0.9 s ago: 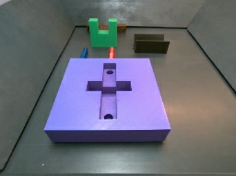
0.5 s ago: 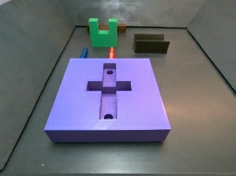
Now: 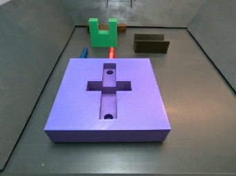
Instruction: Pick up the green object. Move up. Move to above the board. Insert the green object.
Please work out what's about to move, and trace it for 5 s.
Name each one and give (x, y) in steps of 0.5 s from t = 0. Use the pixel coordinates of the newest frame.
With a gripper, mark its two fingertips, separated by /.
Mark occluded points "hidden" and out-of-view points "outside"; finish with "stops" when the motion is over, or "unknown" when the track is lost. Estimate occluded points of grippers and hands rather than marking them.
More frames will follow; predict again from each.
green U-shaped block: (103, 33) (103, 33) (104, 33) (105, 33) (104, 32) (102, 30) (101, 27) (98, 5) hidden hidden hidden
gripper: (131, 7)/(107, 7) (130, 18)/(107, 18) (127, 26)/(106, 26) (121, 28)/(111, 28) (118, 26)/(108, 26) (116, 26)/(106, 26) (115, 26)/(105, 26) outside outside outside outside

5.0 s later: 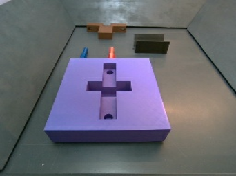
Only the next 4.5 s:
green U-shaped block: hidden (93, 0) (99, 25) (106, 47) (110, 61) (109, 68) (105, 69) (106, 73) (107, 80) (107, 83)
gripper: outside outside (128, 8)/(106, 8) (137, 37)/(117, 38) (140, 56)/(122, 56) (135, 60)/(117, 61) (131, 58)/(113, 60) (131, 64)/(113, 65) (131, 74)/(114, 75) (131, 76)/(114, 77)

